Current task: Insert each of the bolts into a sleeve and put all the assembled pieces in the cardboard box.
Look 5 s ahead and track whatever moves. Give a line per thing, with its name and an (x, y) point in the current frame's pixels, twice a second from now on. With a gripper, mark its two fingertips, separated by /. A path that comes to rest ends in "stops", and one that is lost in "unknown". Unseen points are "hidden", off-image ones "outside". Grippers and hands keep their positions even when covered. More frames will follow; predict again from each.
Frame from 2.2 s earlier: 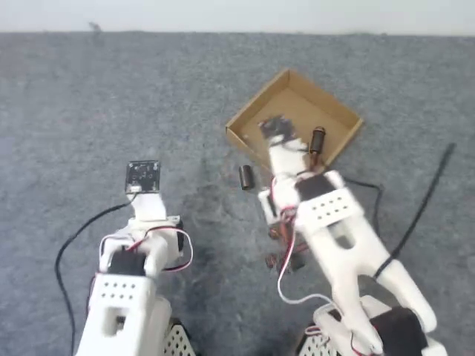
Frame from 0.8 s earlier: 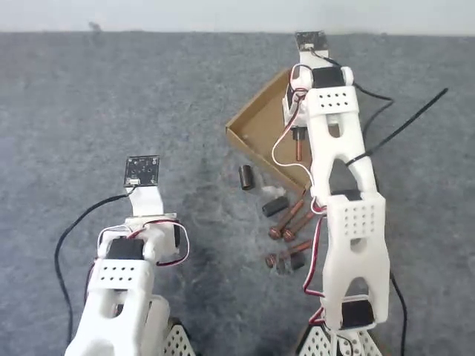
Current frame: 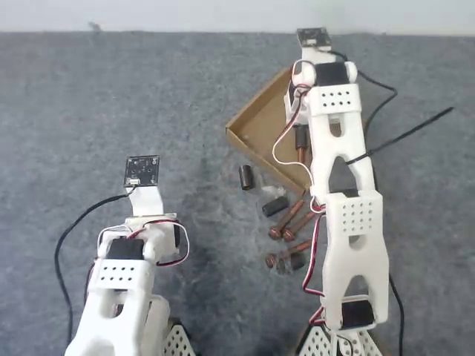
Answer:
black sleeve: (246, 177) (246, 177) (246, 177) (246, 177) (247, 178) (249, 181) (252, 184) (278, 191) (321, 215) (341, 224) (344, 221)
left gripper: (160, 237)/(165, 237) (160, 237)/(165, 237) (160, 237)/(165, 237) (160, 237)/(166, 237) (161, 237)/(166, 237) (161, 236)/(166, 236) (161, 236)/(166, 236) (161, 236)/(166, 236) (161, 236)/(166, 236) (185, 227)/(193, 228) (239, 231)/(253, 234)
right gripper: (294, 131)/(312, 131) (278, 143)/(296, 140) (262, 155)/(280, 151) (246, 170)/(265, 164) (237, 180)/(256, 173) (241, 183)/(257, 177) (244, 185)/(258, 180) (270, 192)/(284, 188) (313, 214)/(327, 213) (334, 222)/(348, 222) (337, 219)/(350, 220)

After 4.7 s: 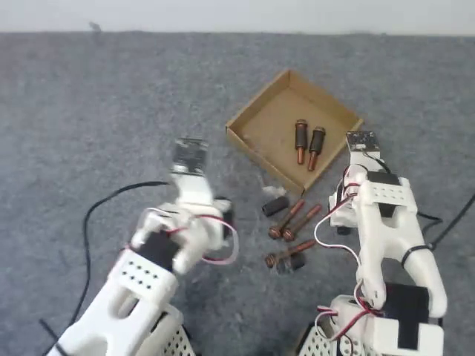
copper bolt: (301, 223) (301, 223) (301, 223) (301, 223) (297, 220) hidden (231, 240) (226, 236) (217, 230) (209, 225) (207, 224)
copper bolt: (286, 219) (286, 219) (286, 219) (286, 219) hidden hidden (272, 211) stops
left gripper: (200, 222)/(210, 223) (265, 237)/(281, 241) (270, 240)/(289, 245) (268, 235)/(286, 242) (275, 227)/(290, 233) (271, 223)/(280, 230) (239, 231)/(242, 239) (217, 232)/(218, 240) (210, 224)/(208, 232) (203, 219)/(200, 227) (199, 219)/(199, 224)

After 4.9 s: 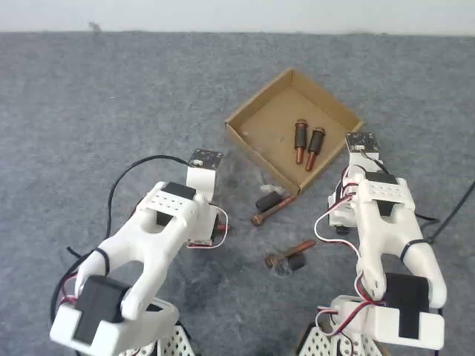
black sleeve: (343, 222) (343, 222) (343, 222) (343, 222) (343, 222) (343, 222) (343, 222) (340, 223) (332, 204) (324, 153) (315, 112)
copper bolt: (207, 225) (205, 216) (204, 213) (202, 210) (201, 208) (198, 207) (197, 208) (183, 206) (166, 203) stops
left gripper: (200, 220)/(198, 228) (195, 214)/(200, 208) (194, 210)/(200, 204) (194, 205)/(200, 200) (192, 201)/(199, 197) (190, 200)/(197, 197) (190, 200)/(197, 197) (178, 198)/(186, 196) (161, 195)/(169, 194) stops
right gripper: (336, 220)/(350, 221) (336, 220)/(350, 221) (336, 220)/(350, 221) (336, 220)/(350, 221) (336, 220)/(350, 221) (336, 220)/(350, 221) (336, 220)/(350, 221) (333, 221)/(346, 222) (325, 202)/(339, 202) (317, 152)/(332, 150) (307, 112)/(323, 109)

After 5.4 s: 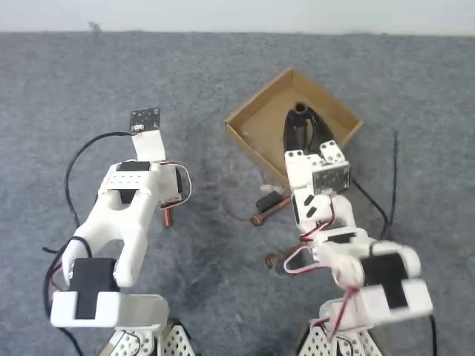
black sleeve: (300, 113) (252, 157) (241, 193) (235, 201) (233, 204) stops
copper bolt: (165, 205) (165, 205) (165, 205) (166, 202) (176, 188) (189, 171) (201, 155) (206, 160) (212, 164) (218, 169) (224, 176)
left gripper: (160, 196)/(168, 194) (160, 196)/(168, 194) (160, 196)/(168, 194) (161, 193)/(169, 191) (170, 178)/(179, 176) (181, 160)/(190, 158) (192, 142)/(202, 140) (196, 147)/(206, 145) (201, 152)/(211, 150) (206, 157)/(217, 155) (213, 164)/(223, 162)
right gripper: (292, 113)/(308, 111) (244, 159)/(260, 152) (234, 197)/(248, 188) (228, 205)/(241, 195) (225, 207)/(238, 198) stops

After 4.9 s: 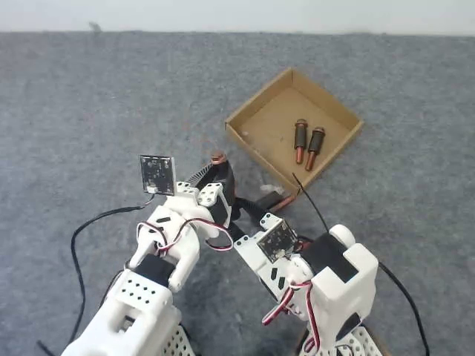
black sleeve: (231, 208) (232, 208) (232, 208) (232, 208) (235, 208) (235, 208) (237, 206) stops
copper bolt: (226, 176) (218, 178) (222, 183) (220, 179) (223, 179) (225, 179) (226, 180) (228, 181) (230, 183) (233, 188) (234, 190)
left gripper: (215, 163)/(225, 162) (205, 166)/(215, 164) (210, 174)/(220, 171) (208, 168)/(219, 165) (212, 167)/(223, 165) (213, 167)/(224, 166) (214, 169)/(225, 167) (216, 171)/(227, 169) (218, 174)/(229, 171) (221, 180)/(232, 178) (221, 181)/(232, 180)
right gripper: (223, 211)/(237, 201) (224, 211)/(237, 201) (224, 211)/(237, 201) (224, 211)/(237, 201) (227, 211)/(240, 201) (228, 211)/(240, 201) (230, 209)/(243, 200) stops

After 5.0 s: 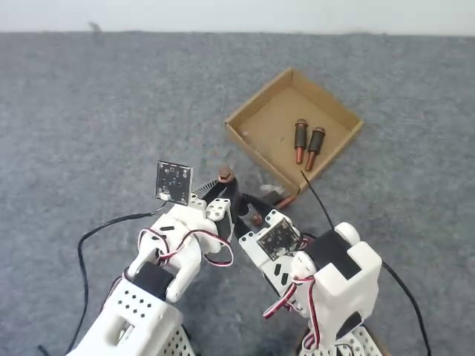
black sleeve: (239, 204) (239, 201) (241, 200) (241, 200) (242, 200) (243, 200) (244, 200) (250, 196) (263, 188) (277, 180) (295, 167)
copper bolt: (234, 190) (235, 196) (244, 202) (245, 204) (246, 205) (247, 205) (248, 205) (253, 202) (266, 194) (278, 186) (296, 174)
left gripper: (221, 181)/(232, 180) (222, 187)/(234, 186) (223, 195)/(235, 208) (203, 183)/(211, 191) (182, 171)/(188, 173) (163, 168)/(168, 167) (149, 182)/(155, 182) (143, 196)/(148, 195) (140, 200)/(145, 199) (136, 204)/(142, 203) (135, 205)/(140, 205)
right gripper: (232, 207)/(245, 197) (232, 204)/(245, 194) (234, 202)/(248, 192) (234, 202)/(248, 192) (234, 202)/(248, 193) (234, 202)/(249, 193) (236, 202)/(250, 192) (241, 198)/(256, 189) (255, 190)/(270, 183) (268, 182)/(284, 176) (287, 169)/(303, 165)

